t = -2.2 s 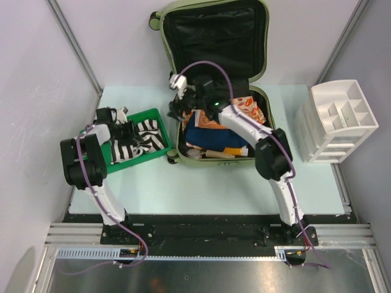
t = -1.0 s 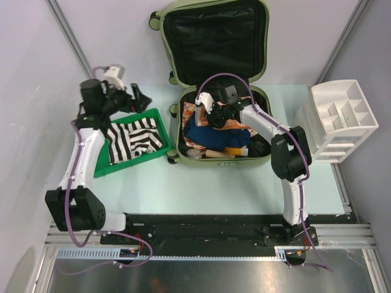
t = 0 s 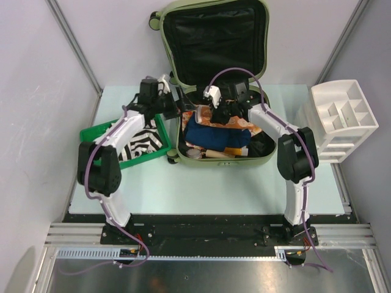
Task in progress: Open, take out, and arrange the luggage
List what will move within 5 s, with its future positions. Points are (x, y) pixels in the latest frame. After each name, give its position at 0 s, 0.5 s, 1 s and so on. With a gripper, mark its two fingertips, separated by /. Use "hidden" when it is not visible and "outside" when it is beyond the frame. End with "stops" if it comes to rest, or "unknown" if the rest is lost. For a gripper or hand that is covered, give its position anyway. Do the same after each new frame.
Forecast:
orange patterned towel: (224, 118) (224, 117) (220, 116) (202, 119) (153, 132) (129, 142) (125, 148) stops
navy blue garment: (216, 132) (216, 132) (216, 132) (216, 132) (216, 132) (216, 131) (216, 131) (219, 131) (224, 128) stops
robot's left gripper: (182, 114)/(196, 108) (197, 121)/(210, 111) (204, 111)/(208, 108) (178, 111)/(178, 111) (125, 129)/(125, 129) (100, 150)/(103, 149) (87, 130)/(108, 126) (125, 121)/(144, 120) (165, 119)/(181, 119) (190, 124)/(203, 115) (200, 128)/(211, 115)
robot's right gripper: (211, 121)/(211, 121) (211, 119)/(211, 119) (210, 120)/(210, 120) (215, 123)/(221, 114) (231, 129)/(239, 124) (230, 127)/(239, 122) (214, 124)/(221, 115) (193, 144)/(198, 132) (206, 130)/(207, 130) (213, 124)/(213, 123) (211, 126)/(212, 125)

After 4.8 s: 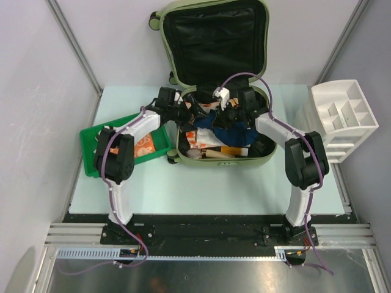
navy blue garment: (227, 127) (224, 129) (197, 128) (167, 130) (136, 139) (125, 142) stops
robot's left gripper: (198, 129)/(209, 117) (205, 128)/(215, 116) (197, 120)/(197, 120) (134, 116)/(134, 116) (97, 141)/(99, 139) (81, 145)/(100, 137) (141, 96)/(158, 101) (200, 126)/(212, 128) (194, 129)/(209, 128) (198, 133)/(209, 132) (207, 130)/(207, 130)
robot's right gripper: (212, 124)/(212, 124) (206, 130)/(207, 129) (209, 127)/(216, 116) (216, 123)/(226, 111) (213, 124)/(222, 112) (214, 122)/(224, 110) (220, 126)/(230, 117) (244, 137)/(257, 136) (241, 141)/(253, 142) (239, 140)/(245, 140) (242, 136)/(242, 136)

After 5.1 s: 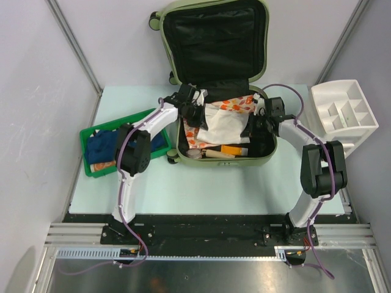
white folded cloth: (224, 125) (224, 114) (176, 109) (126, 125) (126, 140) stops
robot's left gripper: (207, 129)/(207, 129) (206, 117)/(206, 117) (158, 108)/(158, 108) (107, 143)/(107, 143) (89, 139)/(109, 133) (144, 97)/(162, 105) (185, 119)/(199, 131) (185, 116)/(199, 127) (184, 116)/(198, 127) (184, 116)/(198, 127) (181, 118)/(195, 130)
robot's right gripper: (242, 136)/(242, 136) (243, 126)/(243, 126) (201, 103)/(202, 103) (149, 132)/(149, 132) (149, 135)/(160, 128) (221, 99)/(234, 95) (246, 125)/(261, 121) (249, 125)/(267, 127) (247, 128)/(264, 132) (255, 118)/(255, 118) (238, 112)/(238, 112)

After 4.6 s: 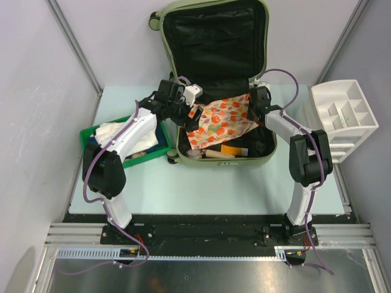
orange floral cloth: (222, 121) (220, 123) (221, 122) (221, 121) (221, 121) (221, 121) (216, 122) (208, 124) (203, 126) stops
robot's left gripper: (184, 116)/(198, 127) (181, 119)/(195, 130) (181, 119)/(195, 130) (181, 119)/(195, 130) (181, 119)/(195, 130) (181, 119)/(195, 130) (181, 119)/(195, 130) (162, 115)/(178, 121) (160, 121)/(176, 125) (162, 120)/(177, 124) (165, 120)/(180, 125)
robot's right gripper: (252, 116)/(252, 116) (244, 113)/(244, 113) (248, 121)/(265, 124) (244, 122)/(261, 127) (246, 120)/(258, 122) (250, 117)/(259, 118) (245, 114)/(245, 114) (206, 124)/(206, 124) (191, 142)/(199, 134) (214, 119)/(223, 118) (211, 127)/(219, 127)

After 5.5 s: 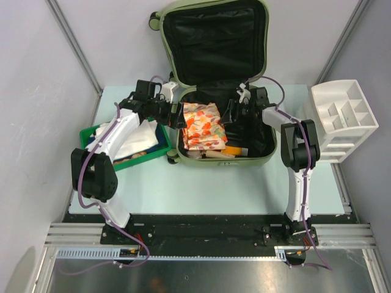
orange floral cloth: (203, 126) (203, 126) (204, 123) (206, 117) (209, 122) (213, 126) (211, 127) (208, 127) (204, 128) (204, 125) (201, 118)
robot's left gripper: (172, 119)/(186, 126) (172, 119)/(186, 125) (171, 121)/(186, 127) (156, 117)/(171, 121) (144, 116)/(160, 118) (147, 116)/(162, 119) (149, 115)/(164, 117) (150, 114)/(165, 117) (150, 114)/(165, 117) (155, 110)/(169, 116) (172, 103)/(182, 120)
robot's right gripper: (220, 123)/(228, 124) (214, 126)/(219, 128) (207, 129)/(208, 130) (211, 116)/(211, 116) (212, 116)/(212, 116) (219, 128)/(222, 130) (228, 122)/(232, 125) (220, 122)/(223, 124) (214, 125)/(217, 127) (211, 119)/(211, 119) (205, 111)/(205, 111)

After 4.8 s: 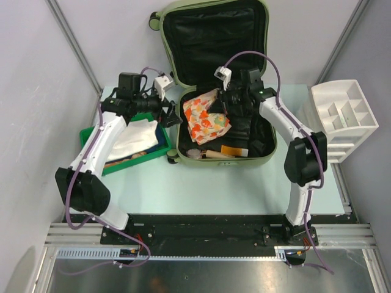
orange floral cloth: (206, 118) (194, 118) (187, 132) (173, 128) (156, 127) (138, 132) stops
beige tube: (218, 154) (218, 154) (218, 154) (218, 154) (218, 154) (218, 154) (218, 154) (218, 154) (218, 143) stops
robot's left gripper: (171, 105)/(181, 120) (170, 106)/(179, 124) (181, 116)/(186, 135) (178, 129)/(178, 129) (137, 123)/(137, 123) (119, 136)/(127, 132) (92, 119)/(111, 116) (107, 112)/(126, 113) (124, 110)/(142, 114) (129, 105)/(147, 111) (131, 105)/(148, 111)
robot's right gripper: (208, 111)/(208, 111) (196, 112)/(196, 112) (182, 123)/(182, 123) (180, 124)/(180, 119) (201, 88)/(209, 81) (202, 101)/(210, 95) (218, 121)/(227, 111) (222, 147)/(226, 135) (224, 134)/(224, 134) (223, 128)/(228, 116) (227, 119)/(233, 105)

